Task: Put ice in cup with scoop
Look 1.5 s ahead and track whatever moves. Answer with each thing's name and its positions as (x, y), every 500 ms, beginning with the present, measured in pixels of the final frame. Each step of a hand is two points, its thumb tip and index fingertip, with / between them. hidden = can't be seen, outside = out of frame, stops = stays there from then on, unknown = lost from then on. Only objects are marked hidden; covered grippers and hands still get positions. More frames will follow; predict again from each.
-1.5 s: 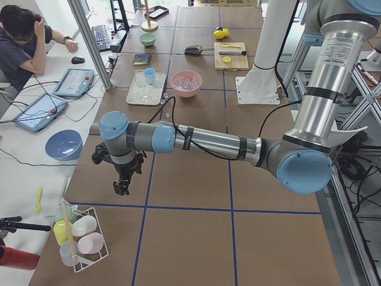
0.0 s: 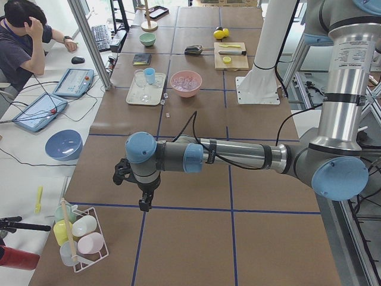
human hand on the left: (26, 23)/(30, 17) (16, 24)/(21, 19) (8, 24)/(13, 19) (15, 22)/(21, 16)

